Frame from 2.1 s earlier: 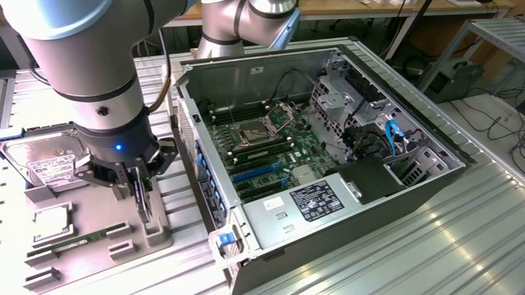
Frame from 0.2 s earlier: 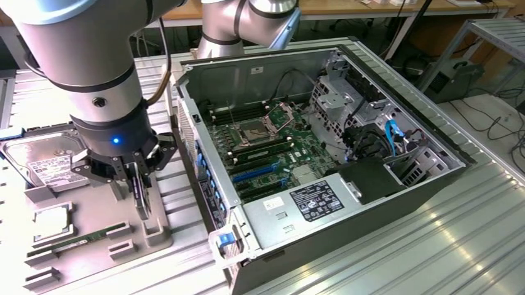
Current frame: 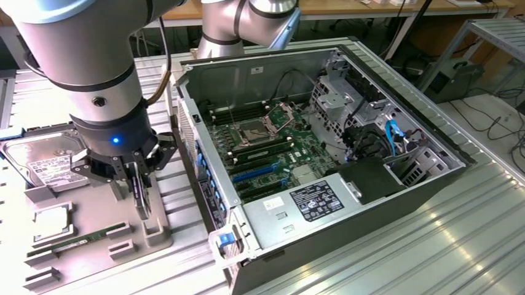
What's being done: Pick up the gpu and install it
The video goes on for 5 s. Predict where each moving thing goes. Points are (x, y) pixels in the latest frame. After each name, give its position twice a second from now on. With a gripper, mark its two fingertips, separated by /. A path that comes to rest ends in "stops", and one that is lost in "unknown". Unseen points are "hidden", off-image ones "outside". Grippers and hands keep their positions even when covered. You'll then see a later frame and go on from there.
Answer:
graphics card: (139, 190) (139, 190) (138, 189) (138, 188) (136, 182) (135, 177) (133, 171) (132, 170) (132, 169) stops
gripper: (147, 184)/(135, 187) (147, 184)/(135, 187) (147, 183)/(135, 186) (146, 182)/(134, 185) (145, 176)/(132, 179) (142, 169)/(129, 172) (142, 167)/(129, 171) (141, 166)/(128, 169) (141, 165)/(128, 168) stops

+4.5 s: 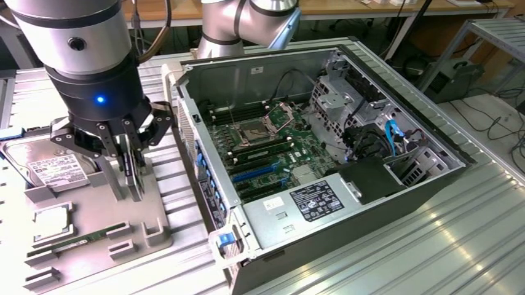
graphics card: (131, 167) (130, 165) (129, 163) (128, 161) (128, 159) (127, 157) (126, 155) (126, 152) (124, 149) (123, 146) (122, 143)
gripper: (141, 164)/(127, 167) (140, 162)/(126, 165) (139, 159)/(125, 162) (138, 157)/(125, 160) (138, 155)/(124, 158) (137, 153)/(123, 156) (136, 151)/(122, 154) (136, 149)/(121, 152) (135, 146)/(120, 149) (134, 143)/(119, 147) (133, 141)/(118, 144)

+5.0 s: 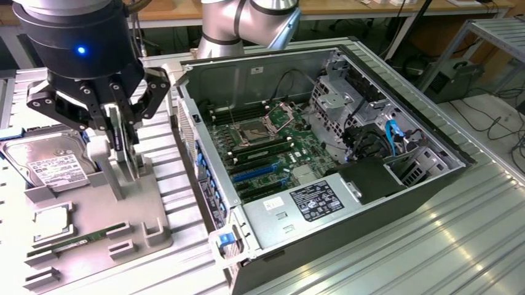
graphics card: (122, 143) (121, 139) (120, 135) (119, 131) (117, 127) (116, 124) (115, 120) (113, 116) (112, 112) (110, 108) (109, 104)
gripper: (133, 141)/(118, 144) (132, 137)/(117, 140) (131, 134)/(116, 137) (130, 130)/(114, 133) (129, 126)/(113, 129) (128, 122)/(111, 125) (127, 120)/(110, 123) (126, 117)/(109, 120) (125, 113)/(108, 116) (124, 110)/(107, 113) (123, 107)/(105, 110)

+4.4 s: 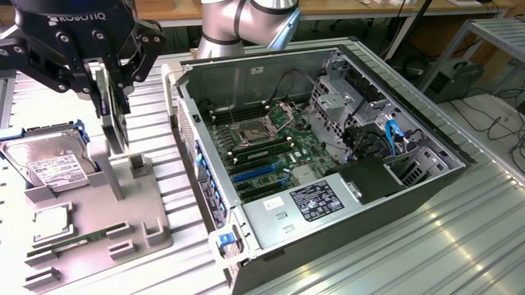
graphics card: (111, 109) (109, 105) (108, 101) (107, 97) (106, 93) (105, 91) (106, 91) (109, 90) (112, 90) (114, 89) (116, 88)
gripper: (124, 110)/(107, 113) (123, 107)/(106, 110) (122, 104)/(104, 107) (121, 101)/(103, 103) (120, 97)/(102, 100) (119, 96)/(101, 99) (120, 95)/(102, 98) (124, 95)/(106, 98) (126, 95)/(108, 97) stops

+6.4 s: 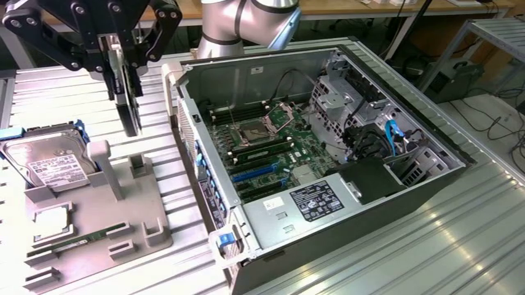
graphics card: (123, 87) (125, 86) (127, 86) (129, 85) (131, 85) (134, 85) (137, 85) (139, 84) (141, 84) stops
gripper: (136, 93)/(119, 96) (138, 93)/(120, 96) (140, 93)/(122, 95) (141, 92)/(124, 95) (143, 92)/(126, 95) (145, 92)/(128, 94) (148, 91)/(131, 94) (150, 91)/(133, 94) (152, 91)/(135, 93) stops

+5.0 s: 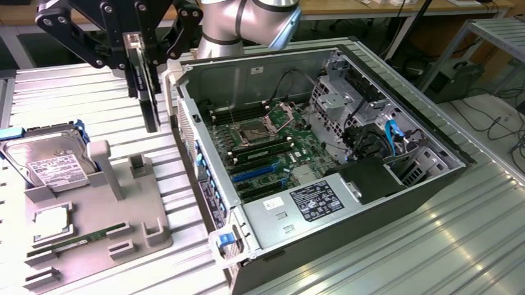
graphics card: (144, 84) (147, 83) (149, 83) (151, 83) (153, 82) (155, 82) (157, 81) (158, 81) (160, 81) (162, 80) (165, 80)
gripper: (155, 90)/(138, 93) (157, 90)/(140, 92) (159, 90)/(142, 92) (160, 89)/(144, 92) (162, 89)/(145, 92) (163, 89)/(147, 91) (164, 89)/(148, 91) (166, 88)/(150, 91) (168, 88)/(152, 91) (170, 88)/(154, 90) (172, 87)/(156, 90)

